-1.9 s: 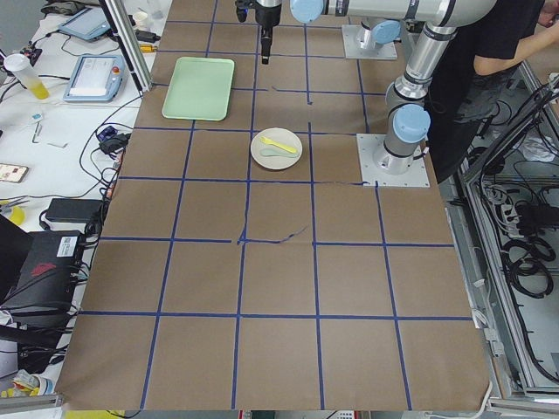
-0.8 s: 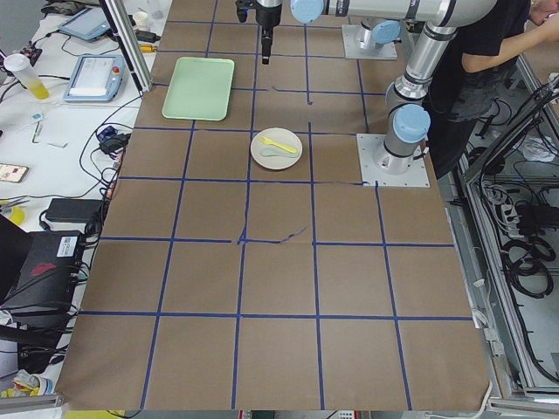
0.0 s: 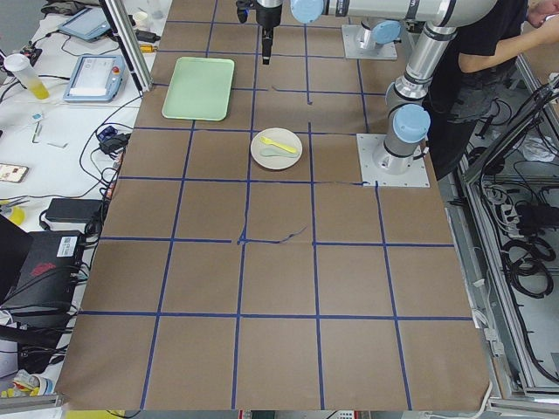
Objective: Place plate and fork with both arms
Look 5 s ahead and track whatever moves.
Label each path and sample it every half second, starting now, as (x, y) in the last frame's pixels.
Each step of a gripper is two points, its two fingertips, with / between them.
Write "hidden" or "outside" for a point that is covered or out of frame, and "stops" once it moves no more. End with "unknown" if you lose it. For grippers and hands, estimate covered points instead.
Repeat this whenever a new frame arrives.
white round plate: (276, 148) (276, 148) (276, 148) (276, 148) (276, 148) (276, 148) (276, 148) (276, 148) (267, 138) (255, 123) (240, 108)
yellow plastic fork: (278, 144) (278, 144) (278, 144) (278, 144) (278, 144) (278, 144) (278, 144) (278, 144) (269, 134) (257, 120) (245, 106)
pale green spoon: (278, 154) (278, 154) (278, 154) (278, 154) (278, 154) (278, 154) (278, 154) (278, 154) (269, 142) (257, 127) (245, 113)
robot's left gripper: (266, 65)/(267, 49) (266, 66)/(267, 49) (269, 82)/(270, 66) (273, 127)/(273, 110) (279, 164)/(279, 147) (283, 177)/(283, 161) (280, 173)/(279, 168) (279, 171)/(279, 170) (270, 159)/(270, 158) (255, 141)/(255, 140) (236, 124)/(236, 123)

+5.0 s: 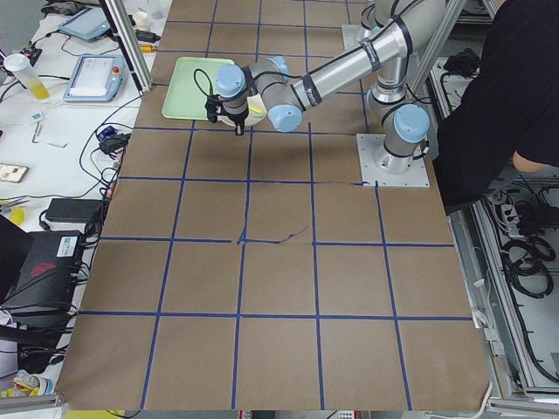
white round plate: (242, 109) (220, 96) (200, 84) stops
robot's left gripper: (238, 125)/(238, 124) (218, 110)/(218, 109) (203, 102)/(203, 101) (198, 98)/(198, 97) (198, 99)/(197, 98) (200, 98)/(199, 97) (201, 99)/(201, 98) (202, 99)/(202, 99) (202, 100)/(202, 99) (205, 105)/(204, 96) (206, 106)/(205, 87)

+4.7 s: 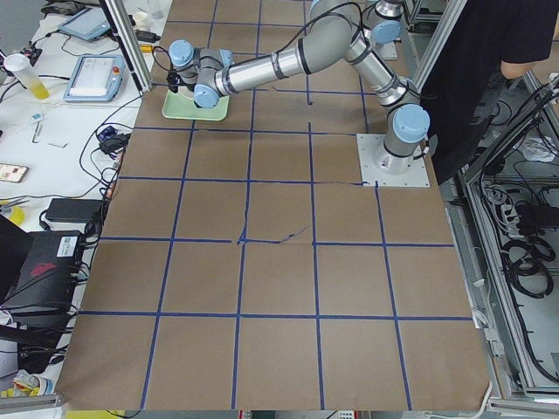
robot's left gripper: (204, 106)/(203, 93) (212, 107)/(212, 88) (235, 91)/(235, 74) (256, 66)/(257, 48) (261, 65)/(263, 48) (262, 66)/(264, 50) (265, 70)/(267, 54) (267, 71)/(269, 55) stops
robot's right gripper: outside outside outside outside outside (245, 16)/(247, 4) (222, 44)/(223, 31) (206, 64)/(210, 51) (193, 72)/(202, 62) (194, 79)/(203, 71) (196, 80)/(202, 75)

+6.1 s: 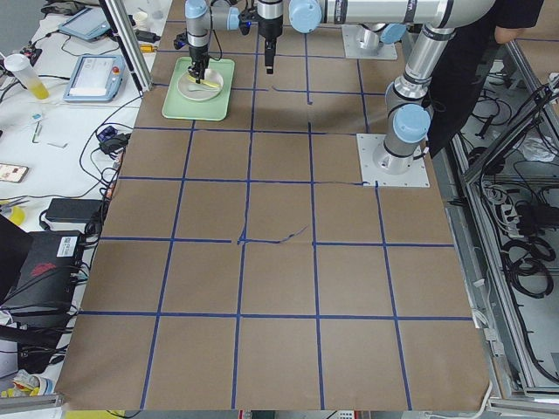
yellow plastic fork: (203, 82) (202, 79) (201, 76) (204, 71) (210, 63) (212, 61) (209, 64) stops
robot's right gripper: (199, 83)/(203, 79) (202, 83)/(204, 81) (201, 81)/(203, 79) (204, 73)/(205, 71) (213, 65)/(213, 63) (212, 62)/(212, 60) (208, 66)/(208, 64) (207, 67)/(208, 60) (216, 43)/(217, 31) (250, 8)/outside outside

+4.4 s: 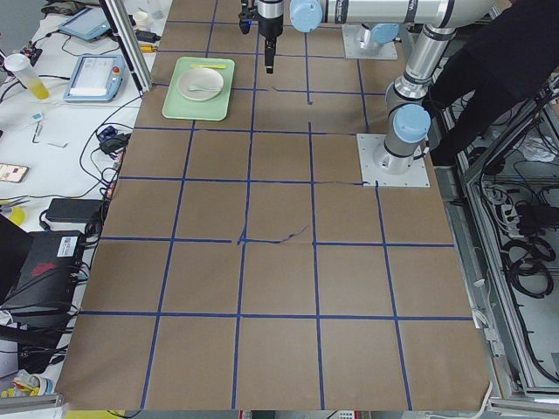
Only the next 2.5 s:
robot's left gripper: (270, 74)/(272, 58) (271, 74)/(272, 58) (270, 66)/(272, 50) stops
robot's right gripper: (243, 12)/(245, 0) outside outside outside stops

